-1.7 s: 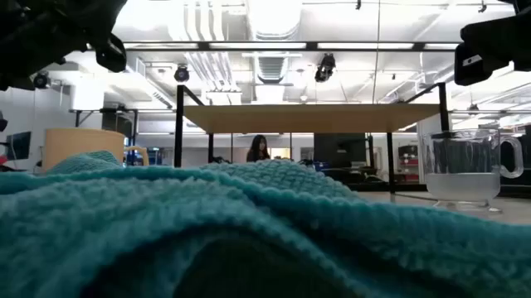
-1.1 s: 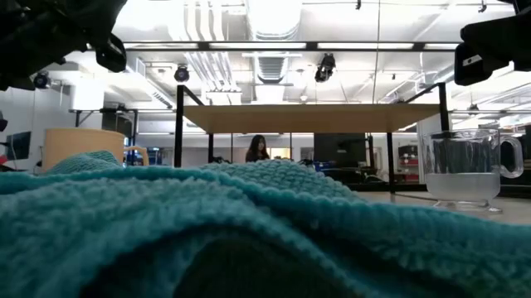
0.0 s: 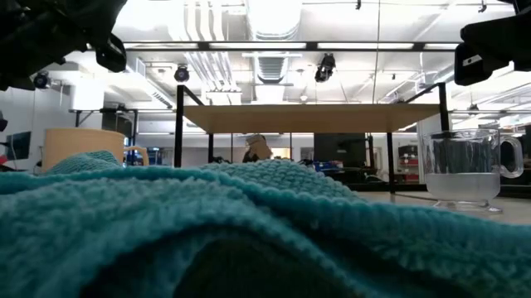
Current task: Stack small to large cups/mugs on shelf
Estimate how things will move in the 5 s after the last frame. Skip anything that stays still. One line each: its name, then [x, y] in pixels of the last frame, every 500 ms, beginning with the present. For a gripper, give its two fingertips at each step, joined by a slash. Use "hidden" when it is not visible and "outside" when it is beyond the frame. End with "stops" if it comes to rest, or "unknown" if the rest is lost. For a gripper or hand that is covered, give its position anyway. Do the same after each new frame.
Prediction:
robot's left gripper: [128, 4]/[126, 2] [128, 4]/[126, 2] [128, 4]/[126, 2] [127, 2]/[125, 0] outside outside outside outside [98, 27]/[97, 24] [105, 79]/[105, 77] [94, 99]/[94, 96]
robot's right gripper: [462, 32]/[462, 32] [462, 32]/[462, 32] [458, 35]/[458, 35] [458, 35]/[458, 35] [458, 35]/[458, 35] [458, 35]/[458, 35] [454, 2]/[454, 2] outside outside outside outside

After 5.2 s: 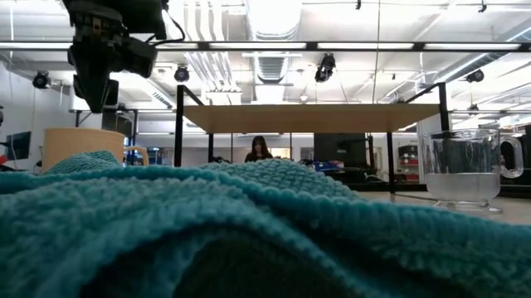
beige mug: [88, 166] [88, 166] [89, 165] [102, 146] [152, 66] [219, 13] [249, 28] [270, 54] [278, 64] [286, 74] [293, 82]
robot's left gripper: [96, 111]/[95, 105] [99, 135]/[98, 129] [96, 149]/[94, 145] [95, 149]/[95, 149] [156, 61]/[156, 61] [194, 39]/[194, 39] [241, 24]/[241, 24] [266, 55]/[266, 55] [280, 54]/[280, 54] [287, 63]/[287, 63] [291, 72]/[292, 70]

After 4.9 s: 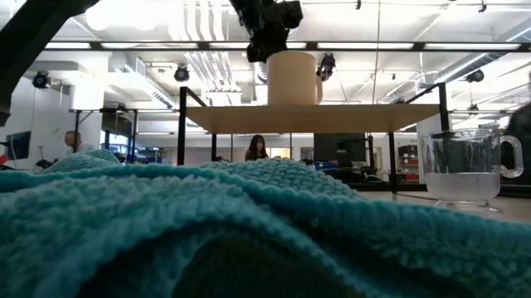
robot's left gripper: [289, 73]/[290, 71] [300, 59]/[302, 58] [288, 7]/[289, 4] [268, 41]/[269, 39] [255, 67]/[256, 65] [237, 70]/[238, 67] [222, 18]/[222, 14] [213, 4]/[214, 0] [210, 8]/[210, 4] outside outside
robot's right gripper: outside outside outside outside outside outside outside outside outside outside [454, 57]/[447, 62]

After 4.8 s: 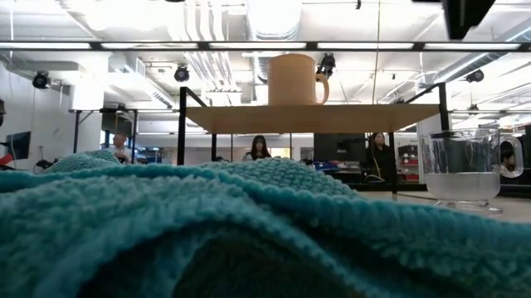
clear glass mug: [465, 169] [465, 169] [465, 169] [465, 169] [463, 169] [460, 169] [400, 138] [303, 89] [226, 51] [212, 34] [219, 37]
robot's right gripper: [464, 31]/[453, 42] [455, 51]/[453, 58] [488, 95]/[483, 102] [487, 128]/[478, 133] [471, 136]/[462, 140] [454, 147]/[450, 149] [406, 124]/[406, 124] [291, 57]/[291, 58] [230, 22]/[230, 22] outside outside

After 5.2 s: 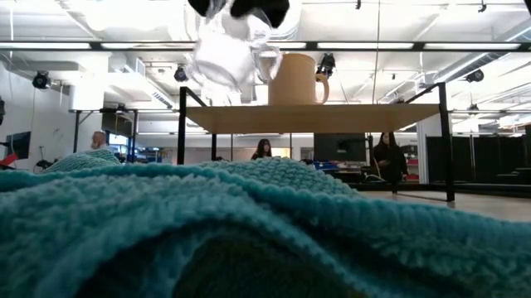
clear glass mug: [231, 51] [260, 118] [257, 135] [255, 151] [253, 164] stops
robot's left gripper: outside outside outside outside outside outside [217, 11]/[212, 4] [240, 51]/[235, 45] [239, 100]/[234, 95] [243, 123]/[240, 118] [243, 123]/[240, 117]
robot's right gripper: [236, 14]/[236, 14] [259, 88]/[259, 88] [250, 110]/[250, 111] [245, 119]/[245, 126] [231, 55]/[231, 63] outside outside outside outside stops

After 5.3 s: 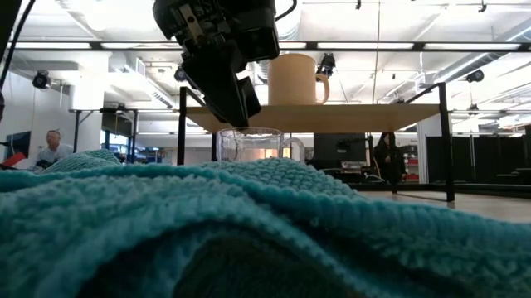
clear glass mug: [253, 164] [254, 165] [256, 165] [255, 162] [248, 127] [236, 56] [236, 67] [236, 78] [238, 81] [241, 86] [246, 93]
robot's left gripper: [241, 124]/[238, 119] [241, 134]/[238, 129] [243, 136]/[240, 131] [243, 136]/[242, 135] [247, 83]/[247, 83] [231, 13]/[231, 13] [233, 47]/[233, 47] [235, 60]/[235, 60] [240, 78]/[240, 77] [244, 67]/[245, 64] [243, 69]/[244, 66]

